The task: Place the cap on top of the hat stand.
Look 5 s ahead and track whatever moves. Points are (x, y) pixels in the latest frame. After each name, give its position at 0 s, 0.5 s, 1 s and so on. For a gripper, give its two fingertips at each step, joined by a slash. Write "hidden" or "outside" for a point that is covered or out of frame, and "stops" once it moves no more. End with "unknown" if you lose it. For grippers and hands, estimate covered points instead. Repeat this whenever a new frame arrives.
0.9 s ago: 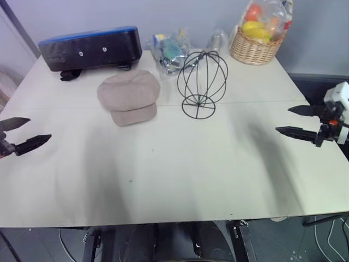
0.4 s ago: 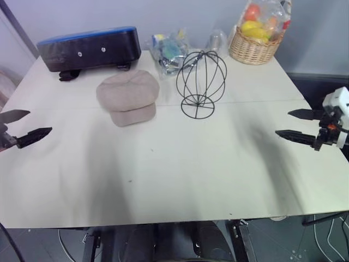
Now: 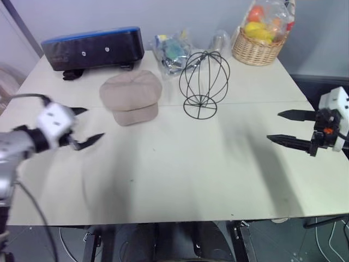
beige cap: (131, 97) (134, 96) (135, 94) (145, 70) (203, 73) (222, 77) (216, 77) (210, 76) stops
left gripper: (88, 110)/(105, 133) (133, 109)/(131, 123) (143, 106)/(141, 114) (149, 77)/(147, 83) (202, 87)/(199, 93) (219, 93)/(215, 103) (189, 90)/(189, 116) (141, 89)/(149, 109) (140, 83)/(149, 102) (140, 79)/(149, 98) (141, 73)/(150, 92)
right gripper: (277, 114)/(266, 136) (244, 111)/(235, 143) (244, 106)/(232, 138) (274, 88)/(254, 117) (292, 82)/(269, 109) (290, 92)/(265, 117) (268, 104)/(244, 127) (218, 95)/(205, 119) (202, 93)/(193, 108) (211, 87)/(210, 98) (216, 94)/(216, 106)

